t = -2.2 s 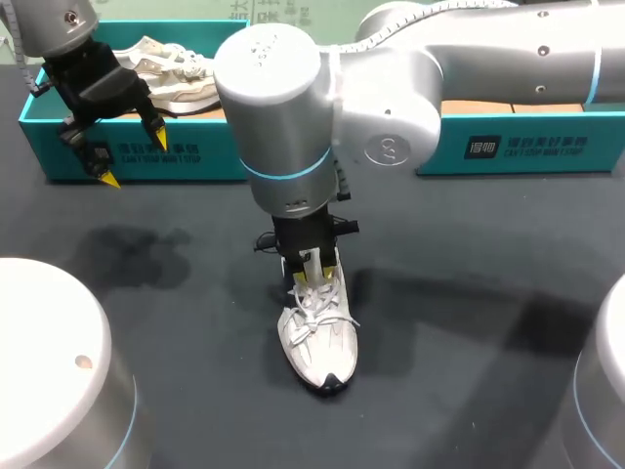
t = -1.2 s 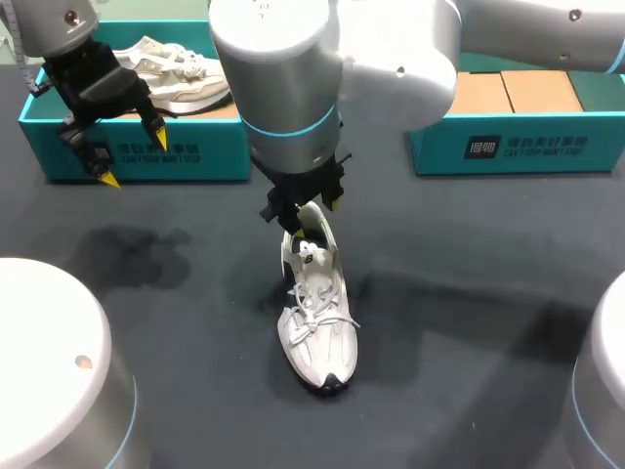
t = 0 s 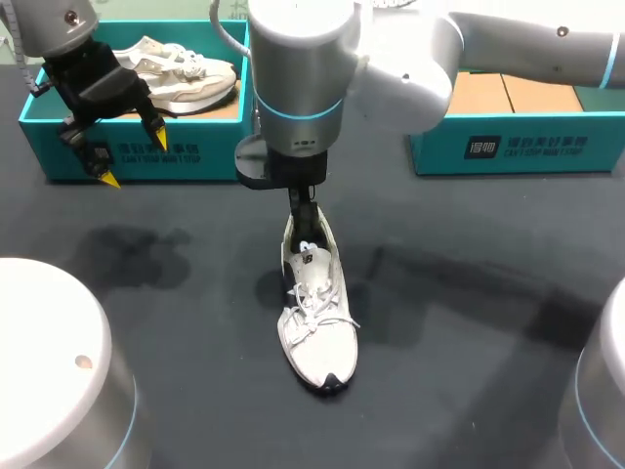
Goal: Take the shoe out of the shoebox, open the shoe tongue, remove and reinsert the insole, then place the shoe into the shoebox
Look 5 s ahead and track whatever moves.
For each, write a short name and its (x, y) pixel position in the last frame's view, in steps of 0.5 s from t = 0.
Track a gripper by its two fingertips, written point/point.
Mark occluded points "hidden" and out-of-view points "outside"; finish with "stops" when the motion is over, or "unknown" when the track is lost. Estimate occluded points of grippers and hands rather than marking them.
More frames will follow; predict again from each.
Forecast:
white sneaker: (318, 299) (318, 299) (318, 299) (321, 297) (326, 294) (337, 263) (353, 221) (382, 159) (405, 117) (447, 84) (508, 35)
robot's right gripper: (303, 233)/(298, 186) (312, 231)/(307, 187) (313, 234)/(309, 194) (313, 229)/(311, 211) (311, 227)/(310, 219) (328, 186)/(328, 177) (337, 161)/(338, 153) (366, 102)/(367, 93) (394, 44)/(394, 35) (432, 23)/(432, 14) outside

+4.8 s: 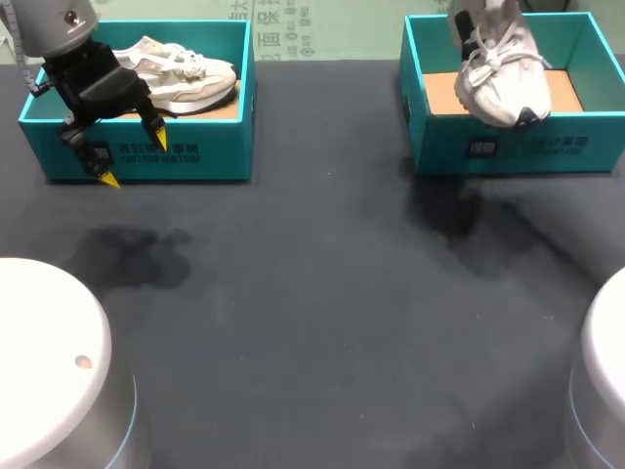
white sneaker: (497, 43) (523, 23) (557, 9) (553, 5) (540, 23) (537, 26) (534, 29) (530, 38) (524, 48) (526, 60) (519, 80)
robot's right gripper: outside outside outside outside outside outside (617, 2)/outside (609, 24)/(619, 22) (604, 39)/(615, 38) (605, 54)/(615, 53) (596, 73)/(606, 72)

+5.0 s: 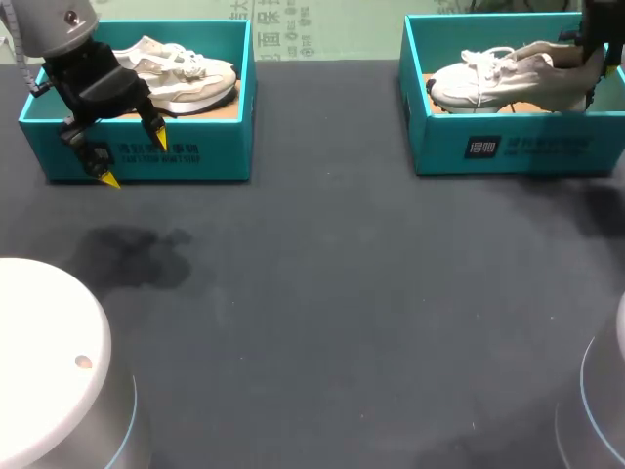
white sneaker: (519, 80) (519, 94) (518, 107) (517, 111) (515, 116) stops
robot's left gripper: (159, 148)/(119, 182) (159, 148)/(119, 182) (159, 148)/(119, 182) (159, 148)/(119, 182) (159, 148)/(119, 182) (159, 148)/(119, 182) (159, 148)/(119, 182) (159, 148)/(119, 182) (159, 148)/(119, 182) (143, 129)/(97, 160) (114, 90)/(61, 103)
robot's right gripper: (596, 73)/(606, 72) (598, 89)/(608, 88) (593, 107)/(603, 106) (585, 121)/(595, 121) (583, 124)/(594, 124) (575, 110)/(599, 110) (560, 88)/(609, 90) (551, 73)/(604, 76) (538, 89)/(594, 93) stops

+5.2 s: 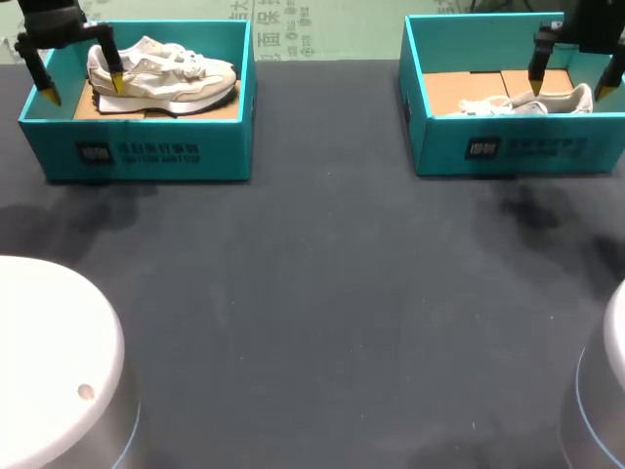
robot's left gripper: (115, 88)/(63, 100) (104, 65)/(52, 72) (107, 48)/(58, 55) (110, 37)/(64, 36) (111, 42)/(67, 39) (112, 56)/(73, 52) (112, 68)/(78, 66) (112, 75)/(83, 74) (108, 82)/(87, 81) (99, 82)/(90, 81) (91, 77)/(83, 76)

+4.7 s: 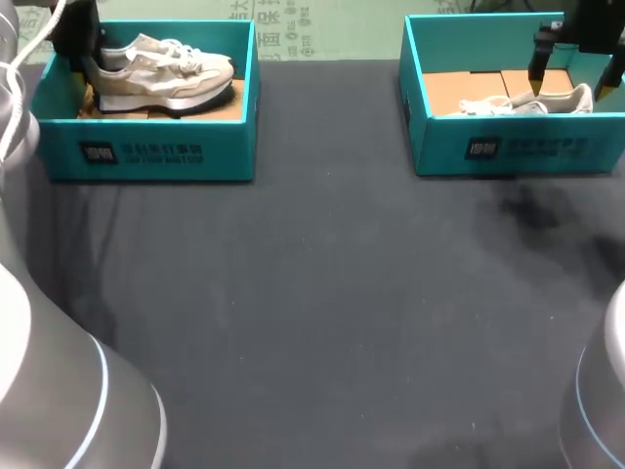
beige and white sneaker: (158, 75) (154, 62) (150, 33) (148, 12) (148, 20) (151, 59) (186, 113) (220, 168) (254, 209) (286, 226) (317, 245)
robot's left gripper: (95, 80)/(87, 79) (91, 66)/(83, 66) (83, 35)/(74, 34) (71, 10)/(61, 9) (56, 9)/(45, 8) (57, 58)/(45, 56) (71, 122)/(58, 119) (111, 164)/(98, 161) (150, 193)/(138, 190) (187, 209)/(175, 206) (223, 232)/(212, 230)

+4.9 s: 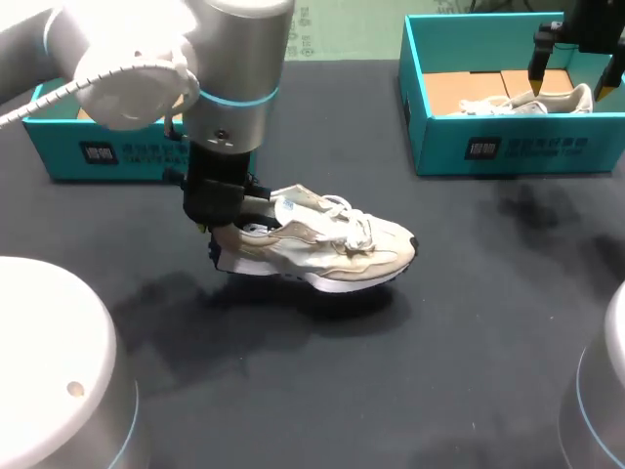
beige and white sneaker: (311, 240) (339, 266) (346, 274) stops
robot's left gripper: (216, 227)/(205, 225) (248, 252)/(237, 250) (259, 264)/(249, 263) (267, 270)/(248, 266) (285, 258)/(233, 252) (254, 211)/(196, 223) (234, 206)/(176, 225) (214, 195)/(164, 225) (218, 207)/(184, 241) (209, 215)/(191, 247) (217, 238)/(201, 274)

